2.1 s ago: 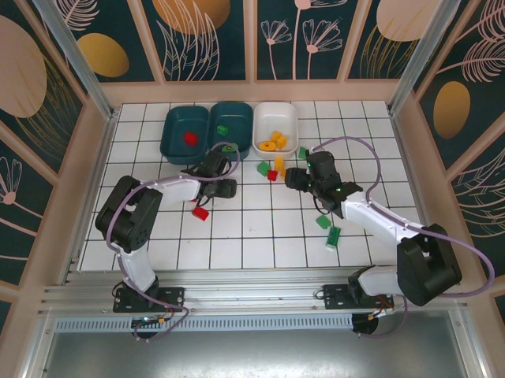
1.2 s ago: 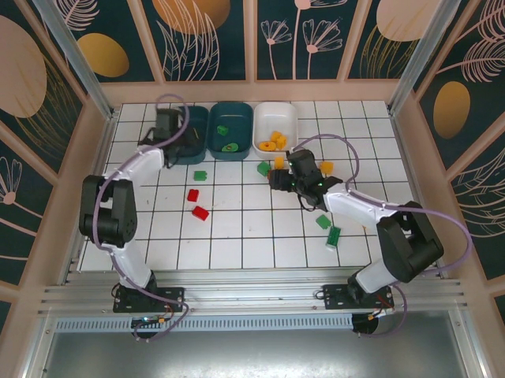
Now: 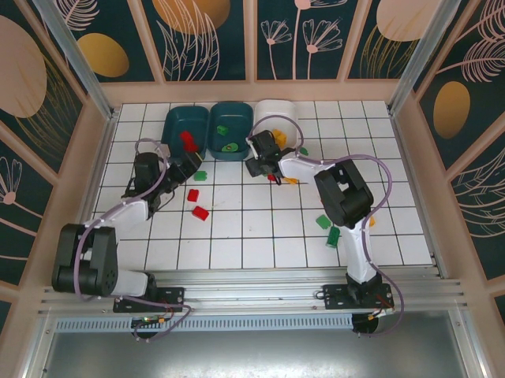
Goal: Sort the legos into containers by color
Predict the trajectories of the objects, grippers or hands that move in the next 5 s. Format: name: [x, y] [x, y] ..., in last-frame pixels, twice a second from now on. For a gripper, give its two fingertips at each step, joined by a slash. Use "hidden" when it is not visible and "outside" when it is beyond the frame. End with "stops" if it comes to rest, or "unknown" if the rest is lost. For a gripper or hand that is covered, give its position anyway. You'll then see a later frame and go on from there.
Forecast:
square green lego: hidden [262, 172] hidden hidden [242, 143] [242, 143] [242, 143] [242, 143] hidden [242, 143] [242, 143]
small red lego: [272, 176] [272, 178] [272, 179] [271, 180] [271, 180] hidden hidden hidden hidden [190, 145] [190, 145]
robot's left gripper: [185, 171]/[199, 158] [179, 172]/[194, 159] [180, 186]/[193, 174] [183, 195]/[200, 184] [193, 190]/[213, 183] [194, 187]/[216, 181] [163, 189]/[185, 175] [163, 204]/[181, 187] [165, 209]/[184, 193] [185, 200]/[199, 188] [218, 187]/[230, 181]
robot's right gripper: [253, 166]/[267, 159] [256, 167]/[262, 163] [242, 153]/[249, 151] [226, 131]/[240, 127] [264, 161]/[281, 162] [267, 179]/[279, 181] [255, 175]/[261, 175] [199, 151]/[204, 150] [184, 138]/[199, 134] [239, 161]/[256, 156] [273, 163]/[291, 162]

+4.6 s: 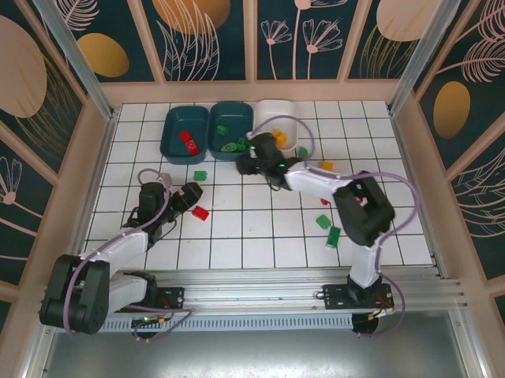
rounded green lego: [303, 153] [303, 153] [303, 153] [303, 153] hidden hidden hidden hidden hidden [309, 150] [283, 146]
robot's left gripper: [186, 199]/[200, 188] [218, 187]/[230, 181] [211, 186]/[226, 180] [210, 188]/[225, 182] [183, 181]/[202, 171] [169, 192]/[189, 180] [182, 195]/[202, 184] [185, 192]/[205, 181] stops
robot's right gripper: [241, 160]/[258, 156] [273, 163]/[291, 162] [275, 157]/[283, 158] [272, 162]/[280, 162] [273, 136]/[281, 136] [274, 128]/[290, 129] [307, 142]/[318, 145] [304, 152]/[315, 154] [309, 149]/[321, 152] [307, 142]/[320, 146] [310, 148]/[317, 150]

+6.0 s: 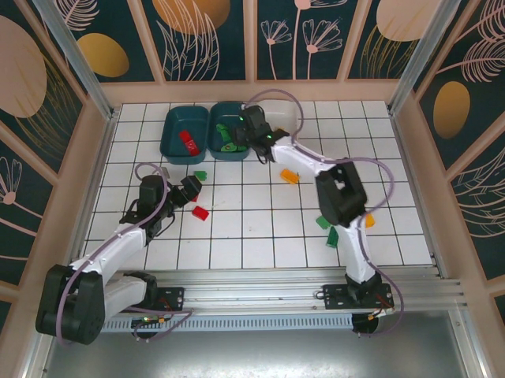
long yellow lego: [290, 176] [290, 176] [292, 176] hidden hidden [269, 140] stops
robot's left gripper: [178, 195]/[197, 182] [221, 189]/[234, 183] [220, 183]/[234, 177] [206, 184]/[225, 176] [179, 191]/[202, 179] [194, 191]/[212, 182] [231, 192]/[247, 188] [222, 193]/[239, 189] [186, 194]/[207, 183] [170, 203]/[191, 190] [196, 203]/[215, 193]
robot's right gripper: [238, 133]/[253, 131] [276, 171]/[297, 166] [287, 175]/[302, 171] [296, 159]/[303, 159] [272, 130]/[284, 130] [294, 143]/[311, 146] [324, 171]/[343, 179] [325, 164]/[333, 168] [294, 122]/[303, 124] [270, 122]/[284, 123] [308, 150]/[326, 155]

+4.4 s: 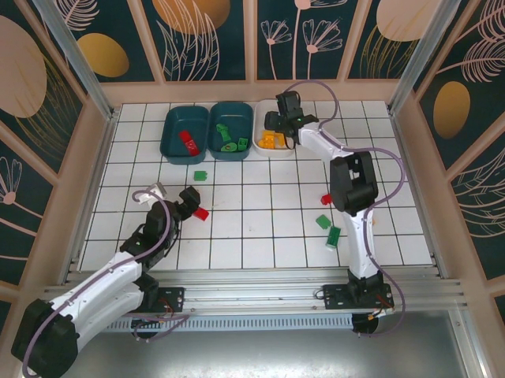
sloped red lego: [327, 198] [327, 198] [327, 198] hidden hidden hidden hidden hidden [198, 147] stops
robot's left gripper: [170, 202]/[191, 189] [186, 203]/[206, 192] [235, 196]/[250, 191] [218, 191]/[239, 186] [167, 202]/[184, 185] [163, 208]/[178, 190] [167, 210]/[183, 193] [181, 203]/[199, 191] [187, 182]/[207, 179] [192, 176]/[210, 175] [197, 175]/[207, 174]
robot's right gripper: [271, 120]/[284, 122] [296, 138]/[313, 141] [322, 188]/[340, 196] [323, 194]/[330, 197] [272, 166]/[278, 167] [203, 144]/[208, 143] [187, 138]/[200, 135] [234, 148]/[250, 147] [276, 174]/[292, 176] [280, 175]/[296, 177] [280, 175]/[296, 177]

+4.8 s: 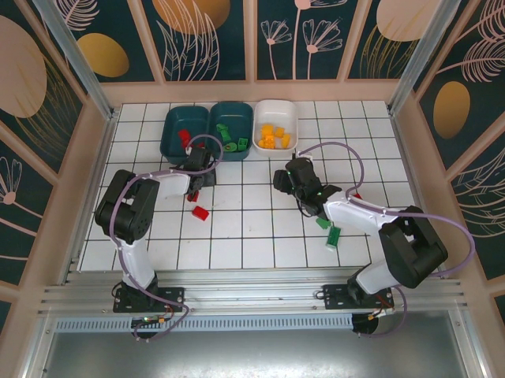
green lego block: [323, 222] [323, 222] [323, 222] [323, 222] [323, 222] hidden [301, 218] hidden hidden hidden hidden
robot's left gripper: [193, 177]/[209, 175] [198, 175]/[208, 174] [216, 139]/[225, 137] [227, 133]/[242, 130] [221, 139]/[239, 136] [222, 164]/[237, 160] [221, 161]/[237, 157] [221, 169]/[236, 164] [220, 171]/[235, 166] [205, 178]/[223, 172] [176, 204]/[198, 192]
robot's right gripper: [280, 175]/[296, 177] [281, 174]/[297, 176] [287, 178]/[303, 180] [307, 186]/[325, 192] [315, 203]/[335, 211] [307, 213]/[324, 219] [287, 207]/[303, 212] [287, 214]/[305, 215] [288, 217]/[302, 217] [272, 187]/[280, 188] [233, 134]/[241, 135]

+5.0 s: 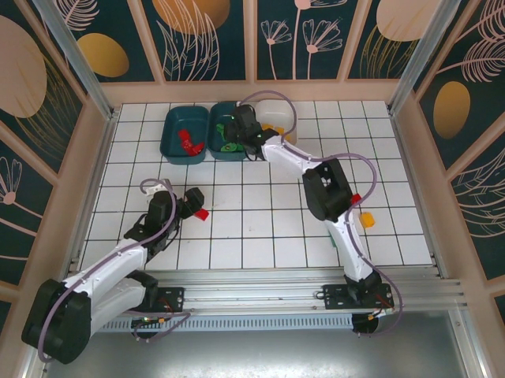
long green lego: [336, 236] [336, 236] [336, 236] [332, 239] [326, 244] [320, 250] hidden hidden hidden hidden [239, 133]
robot's left gripper: [175, 204]/[197, 192] [181, 204]/[202, 192] [212, 196]/[228, 187] [214, 193]/[230, 184] [213, 193]/[229, 184] [212, 194]/[227, 186] [211, 196]/[227, 187] [176, 198]/[195, 182] [166, 208]/[187, 192] [185, 207]/[206, 198] [196, 206]/[216, 203]
robot's right gripper: [229, 129]/[240, 129] [242, 143]/[257, 142] [318, 210]/[338, 218] [323, 224]/[341, 234] [319, 226]/[336, 237] [308, 238]/[327, 248] [312, 246]/[318, 248] [265, 174]/[271, 175] [229, 128]/[240, 130] [236, 136]/[252, 136] [262, 169]/[278, 170]

